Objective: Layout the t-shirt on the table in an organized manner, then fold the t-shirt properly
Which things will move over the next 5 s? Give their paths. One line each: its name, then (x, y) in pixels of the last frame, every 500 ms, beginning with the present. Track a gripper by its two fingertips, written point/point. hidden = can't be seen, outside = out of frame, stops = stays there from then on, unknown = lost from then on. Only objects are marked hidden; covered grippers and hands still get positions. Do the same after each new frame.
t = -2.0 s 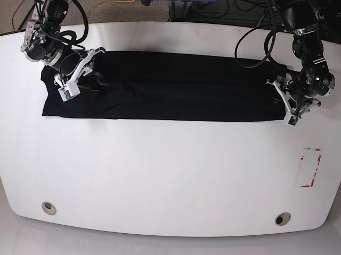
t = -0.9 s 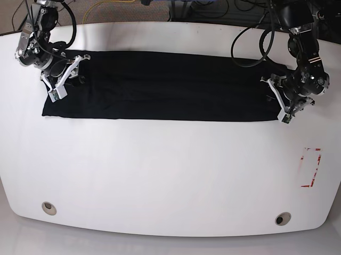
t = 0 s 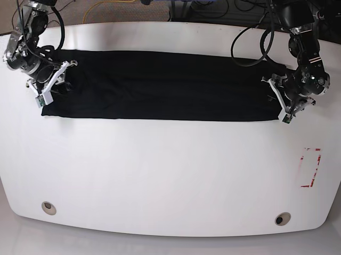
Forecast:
black t-shirt: (163, 87) (163, 87) (163, 87) (163, 87) (163, 87) (163, 87) (163, 87) (164, 87) (169, 88) (173, 88) (170, 90)
robot's left gripper: (280, 107)/(267, 101) (280, 107)/(267, 101) (280, 107)/(267, 101) (280, 108)/(268, 103) (291, 120)/(276, 116) (297, 110)/(280, 109) (291, 99)/(276, 99) (276, 102)/(266, 101) (274, 99)/(272, 98) (283, 110)/(280, 109) (273, 117)/(270, 115)
robot's right gripper: (73, 92)/(65, 94) (81, 81)/(73, 83) (97, 74)/(90, 75) (89, 74)/(82, 77) (82, 86)/(74, 89) (82, 87)/(74, 90) (82, 87)/(75, 90) (82, 87)/(75, 90) (83, 89)/(75, 91) (83, 90)/(76, 92) (94, 90)/(88, 90)

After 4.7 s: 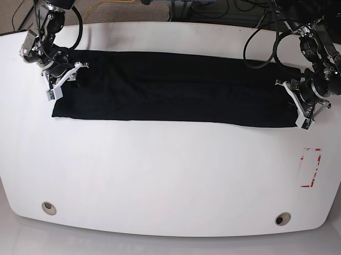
black t-shirt: (175, 89) (166, 90) (156, 92) (148, 93) (146, 93) stops
robot's left gripper: (286, 110)/(283, 109) (264, 119)/(262, 118) (224, 125)/(222, 124) (199, 122)/(197, 120) (195, 116)/(192, 114) (177, 115)/(165, 102) (194, 141)/(181, 129) (215, 138)/(202, 128) (214, 129)/(202, 120) (203, 124)/(195, 117) (192, 117)/(190, 113)
robot's right gripper: (86, 87)/(79, 88) (95, 90)/(89, 90) stops

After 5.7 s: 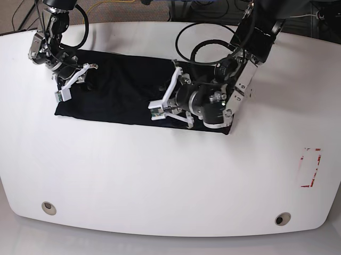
robot's left gripper: (158, 91)/(157, 86) (156, 109)/(153, 97) (207, 139)/(199, 129) (215, 112)/(208, 102) (180, 88)/(177, 77) (186, 108)/(182, 95) (205, 126)/(198, 116) (220, 108)/(216, 104) (224, 101)/(222, 100) (222, 104)/(221, 103) (222, 104)/(221, 103)
robot's right gripper: (96, 90)/(90, 91) (96, 90)/(89, 91) (95, 90)/(89, 91) (95, 90)/(89, 91) (96, 90)/(89, 91) (95, 90)/(89, 91) (96, 90)/(89, 91) (96, 90)/(89, 91) (96, 92)/(89, 93) (78, 108)/(57, 111) (59, 100)/(37, 93)

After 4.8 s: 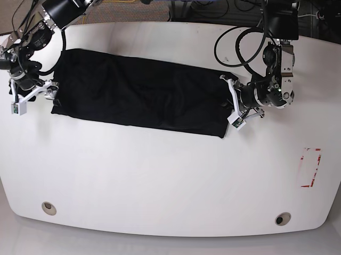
black t-shirt: (141, 93) (141, 93) (141, 93) (142, 93) (142, 95) (142, 99) (148, 103) (151, 104) stops
robot's left gripper: (222, 104)/(221, 103) (222, 104)/(221, 103) (222, 104)/(221, 102) (222, 104)/(221, 103) (221, 104)/(219, 103) (214, 107)/(212, 106) (202, 105)/(200, 104) (192, 103)/(191, 102) (190, 102)/(188, 101) (184, 101)/(183, 99) (184, 100)/(183, 99)
robot's right gripper: (58, 105)/(34, 99) (61, 93)/(44, 84) (72, 95)/(55, 88) (88, 94)/(71, 88) (79, 90)/(78, 89) (81, 104)/(79, 104) (112, 118)/(110, 119) (145, 123)/(143, 123) (153, 123)/(151, 124) (168, 128)/(166, 129) (176, 123)/(174, 124)

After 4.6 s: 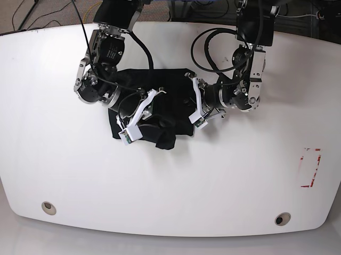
black t-shirt: (153, 104) (153, 104) (153, 103) (153, 103) (153, 104) (162, 107) (168, 110) stops
robot's left gripper: (184, 100)/(183, 99) (184, 100)/(182, 99) (184, 100)/(182, 99) (184, 100)/(183, 99) (190, 108)/(182, 101) (212, 120)/(202, 115) (247, 137)/(238, 134) (293, 154)/(283, 151) (300, 144)/(290, 142) (301, 139)/(291, 137) (281, 144)/(270, 139)
robot's right gripper: (171, 125)/(169, 126) (176, 122)/(175, 123) (180, 126)/(175, 128) (185, 123)/(168, 131) (163, 120)/(146, 130) (150, 111)/(132, 121) (154, 111)/(137, 121) (181, 104)/(164, 118) (203, 96)/(188, 109) (222, 111)/(207, 123) (203, 141)/(186, 153)

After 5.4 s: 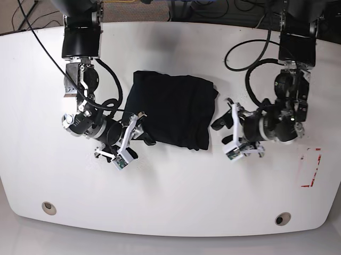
robot's left gripper: (221, 142)/(212, 130) (204, 134)/(195, 122) (205, 115)/(197, 104) (212, 125)/(204, 114) (221, 135)/(212, 124) (228, 133)/(218, 123) (232, 135)/(222, 125) (194, 106)/(187, 92) (197, 94)/(190, 81) (210, 103)/(203, 91) (205, 122)/(198, 110)
robot's right gripper: (153, 146)/(138, 157) (143, 136)/(141, 138) (147, 116)/(145, 117) (141, 120)/(140, 121) (139, 121)/(137, 123) (154, 101)/(152, 102) (151, 103)/(149, 104) (142, 132)/(140, 134) (139, 133)/(137, 134) (136, 123)/(134, 124) (140, 100)/(138, 101)

